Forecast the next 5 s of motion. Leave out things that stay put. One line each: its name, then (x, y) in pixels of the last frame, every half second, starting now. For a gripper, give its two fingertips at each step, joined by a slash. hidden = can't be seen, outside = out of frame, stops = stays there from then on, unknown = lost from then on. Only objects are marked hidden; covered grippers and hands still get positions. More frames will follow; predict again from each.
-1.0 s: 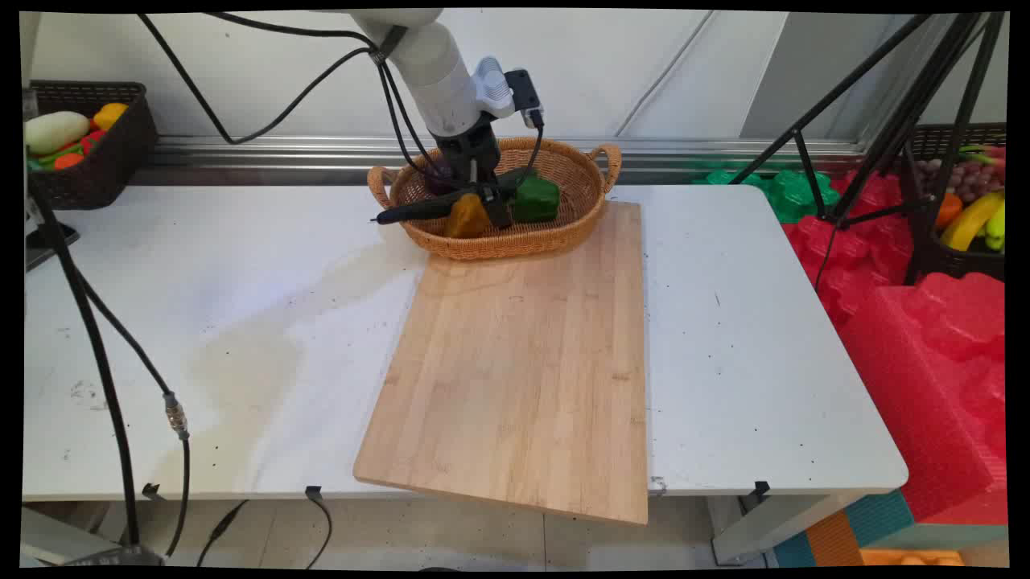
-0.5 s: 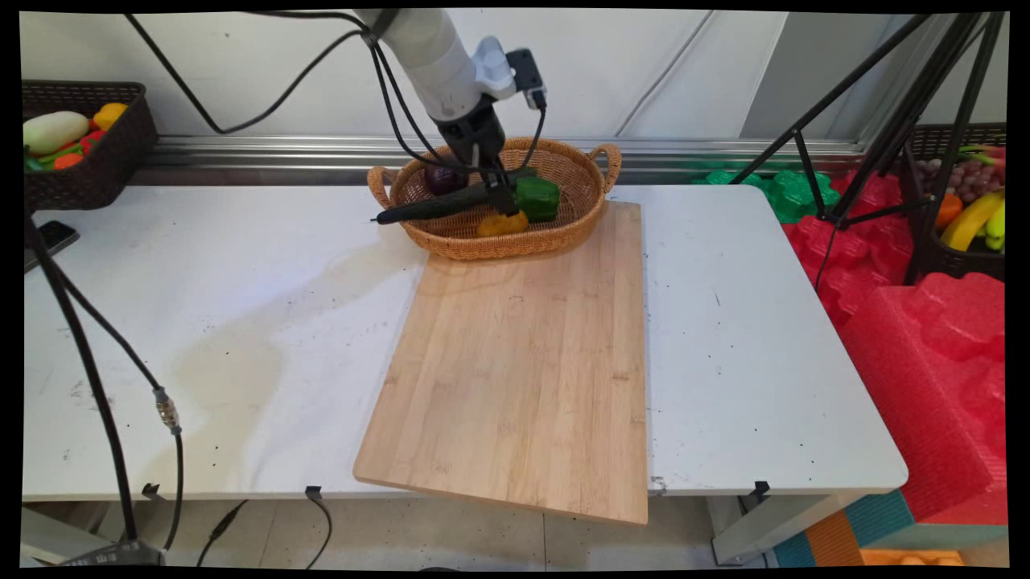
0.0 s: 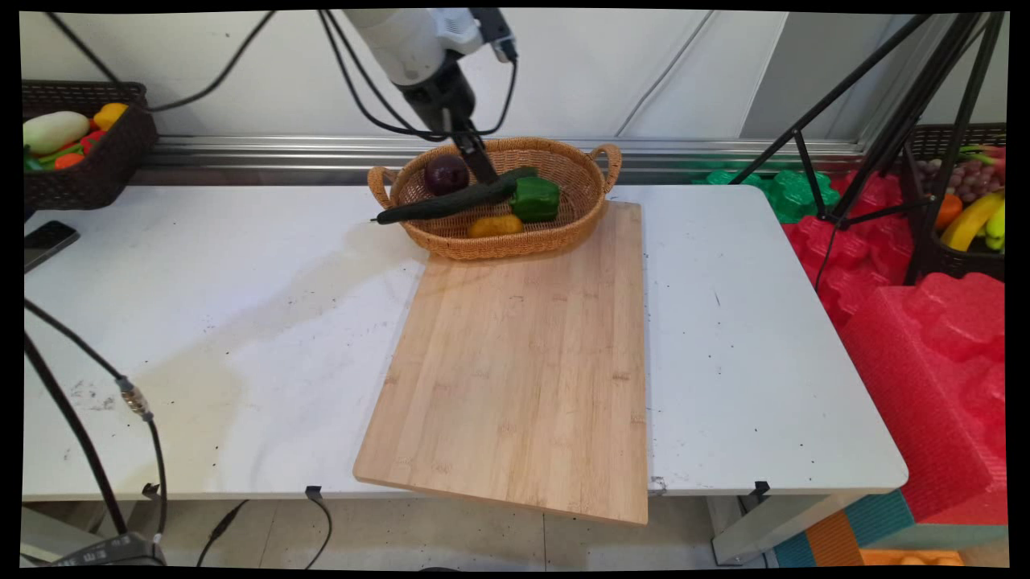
long green cucumber: (459, 199) (459, 199) (459, 199) (459, 199) (459, 193) (461, 176) (469, 172) (487, 208) (502, 273) (515, 342) (517, 375)
black robot gripper: (491, 182)/(480, 154) (453, 194)/(446, 165) (443, 209)/(436, 178) (440, 221)/(435, 188) (440, 219)/(435, 188) (440, 200)/(436, 175) (442, 197)/(437, 175) (445, 236)/(441, 212) (450, 301)/(447, 276) (455, 369)/(452, 342) (455, 398)/(452, 372)

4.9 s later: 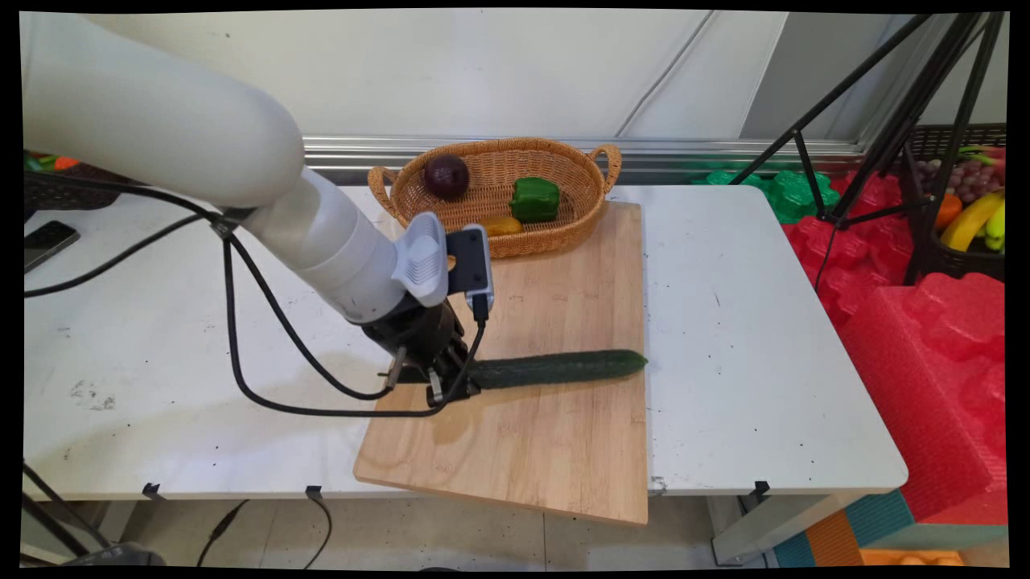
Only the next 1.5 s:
black robot gripper: (455, 396)/(452, 368) (454, 406)/(451, 380) (448, 415)/(447, 385) (443, 436)/(443, 375)

